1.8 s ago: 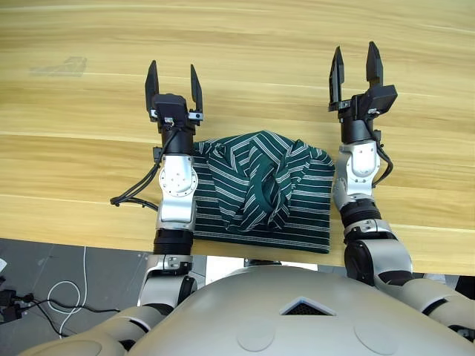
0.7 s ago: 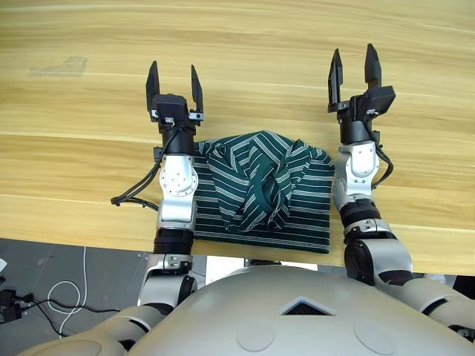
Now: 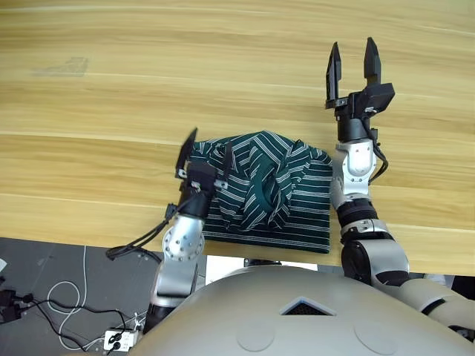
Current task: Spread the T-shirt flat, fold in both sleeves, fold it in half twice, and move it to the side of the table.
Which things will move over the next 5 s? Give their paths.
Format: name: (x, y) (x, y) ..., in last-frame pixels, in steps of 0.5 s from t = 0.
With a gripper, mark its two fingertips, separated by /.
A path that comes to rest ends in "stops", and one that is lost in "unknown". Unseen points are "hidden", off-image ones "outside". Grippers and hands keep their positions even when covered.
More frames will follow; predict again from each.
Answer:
green striped T-shirt: (256, 193) (256, 193) (256, 193) (256, 193) (256, 193) (256, 193) (255, 190) (252, 185) (250, 181) stops
left gripper: (197, 128)/(229, 142) (233, 191)/(257, 208) (240, 194)/(263, 212) (247, 197)/(269, 216) (251, 198)/(270, 214) (256, 202)/(265, 210) (250, 172)/(254, 176) (237, 117)/(241, 121) (230, 73)/(233, 78) (245, 72)/(248, 76) (260, 70)/(263, 74)
right gripper: (336, 42)/(370, 37) (339, 39)/(373, 36) (339, 38)/(374, 34) (340, 37)/(375, 33) (340, 36)/(375, 32) (339, 37)/(373, 34) (322, 66)/(353, 58) (295, 113)/(320, 97) (271, 154)/(291, 132) (254, 177)/(279, 152) (238, 199)/(268, 172)

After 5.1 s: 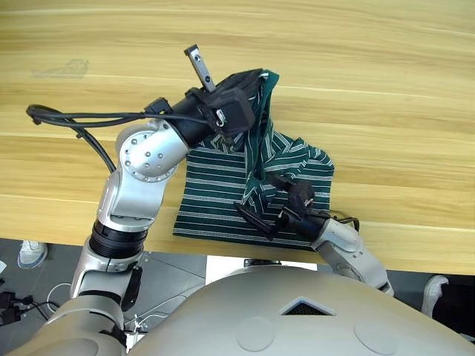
green striped T-shirt: (254, 180) (255, 181) (253, 176) (261, 138) (274, 90) (286, 47) (286, 73) (267, 130) stops
left gripper: (263, 70)/(266, 74) (270, 73)/(273, 77) (256, 61)/(259, 65) (210, 21)/(214, 23) (206, 5)/(209, 8) (237, 13)/(239, 18) (229, 101)/(230, 105) (239, 195)/(240, 199) (232, 206)/(226, 224) (217, 65)/(237, 123) (237, 93)/(244, 138)
right gripper: (235, 203)/(266, 176) (242, 190)/(259, 175) (258, 167)/(265, 161) (321, 75)/(325, 70) outside outside (344, 82)/(344, 77) (282, 195)/(282, 190) (288, 227)/(281, 199) (323, 179)/(327, 155) (307, 168)/(313, 144)

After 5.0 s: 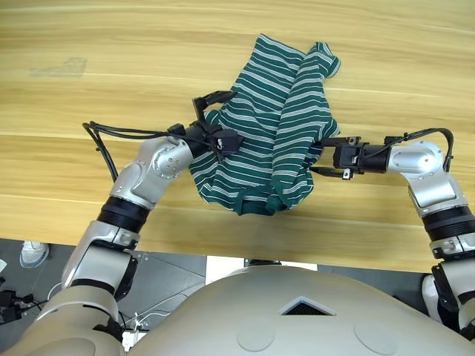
green striped T-shirt: (267, 133) (265, 126) (263, 140) (262, 151) (262, 151) (262, 152) (262, 152) (261, 148) stops
left gripper: (237, 93)/(244, 138) (226, 78)/(235, 124) (211, 97)/(223, 140) (201, 104)/(216, 145) (210, 64)/(225, 111) (218, 24)/(234, 77) (235, 26)/(246, 78) (205, 39)/(224, 85) (196, 39)/(219, 85) (177, 97)/(200, 119) (157, 156)/(180, 152)
right gripper: (307, 168)/(313, 144) (309, 165)/(310, 159) (331, 181)/(332, 175) (345, 186)/(347, 179) (324, 153)/(335, 130) (303, 120)/(322, 81) (290, 114)/(309, 69) (297, 117)/(315, 72) (304, 107)/(330, 61) (343, 66)/(385, 37) (383, 25)/(441, 14)

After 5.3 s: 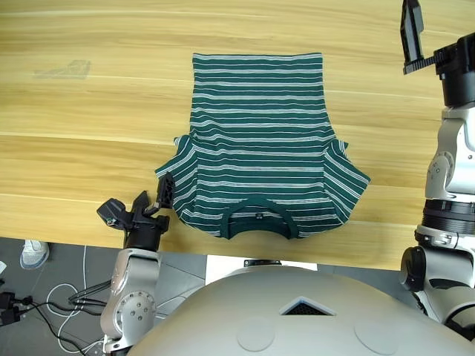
green striped T-shirt: (260, 148) (260, 148) (260, 148) (260, 148) (265, 147) (272, 147) (272, 149) (271, 149) stops
left gripper: (145, 191)/(168, 172) (150, 175)/(176, 165) (157, 174)/(170, 168) (160, 169)/(164, 167) (186, 169)/(190, 168) (233, 175)/(240, 179) (187, 147)/(203, 153) (56, 110)/(86, 108) (61, 113)/(91, 111) (66, 116)/(95, 114) (81, 117)/(111, 118)
right gripper: (407, 0)/(474, 0) (398, 0)/(467, 0) (394, 0)/(463, 0) (389, 1)/(459, 0) (382, 8)/(456, 0) (378, 26)/(449, 4) (372, 82)/(419, 57) (361, 175)/(364, 173) (358, 174)/(361, 171) (355, 173)/(358, 169) (338, 180)/(342, 175)

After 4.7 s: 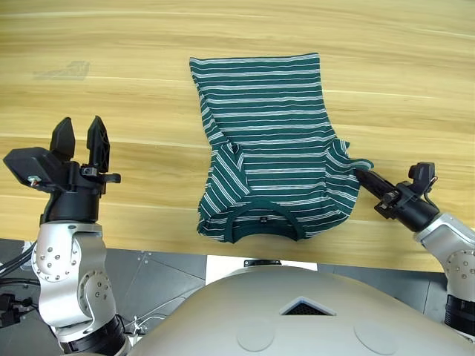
green striped T-shirt: (270, 148) (267, 148) (263, 147) (264, 147) (265, 148) (265, 148) (265, 148) (265, 148) (265, 148) (264, 158) (263, 175)
left gripper: (68, 117)/(97, 116) (89, 118)/(120, 120) (109, 118)/(143, 125) (151, 162)/(170, 157) (188, 200)/(195, 185) (202, 211)/(211, 196) (206, 213)/(210, 205) (209, 215)/(210, 211) (209, 215)/(210, 211) (195, 221)/(196, 215) (171, 232)/(171, 223)
right gripper: (354, 172)/(357, 168) (328, 186)/(332, 180) (301, 200)/(308, 191) (330, 187)/(341, 158) (350, 182)/(362, 138) (339, 205)/(337, 172) (337, 209)/(328, 176) (334, 210)/(323, 183) (329, 206)/(324, 195) (338, 207)/(335, 200) (356, 210)/(354, 200)

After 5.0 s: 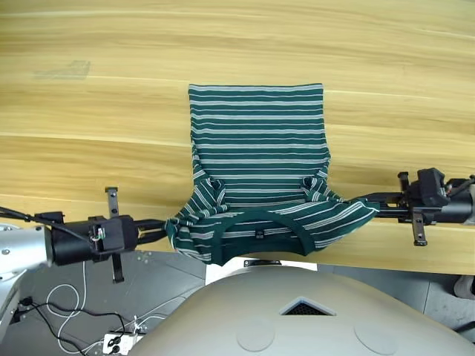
green striped T-shirt: (263, 175) (259, 147) (258, 138) (260, 128) (258, 128) (321, 116) (333, 130) (293, 159) (292, 159) (292, 162) (292, 165)
left gripper: (171, 232)/(171, 223) (165, 141)/(163, 134) (186, 123)/(184, 118) (167, 77)/(186, 91) (131, 47)/(171, 58) (108, 18)/(158, 27) (99, 2)/(154, 10) (115, 14)/(169, 27) (168, 124)/(191, 114) (212, 199)/(220, 175) (226, 209)/(237, 191)
right gripper: (356, 210)/(354, 200) (356, 141)/(357, 130) (324, 100)/(327, 89) (340, 49)/(361, 30) (312, 80)/(348, 37) (366, 100)/(384, 55) (351, 149)/(364, 138) (285, 194)/(302, 239) (320, 189)/(325, 238) (327, 184)/(322, 229) (322, 167)/(312, 208)

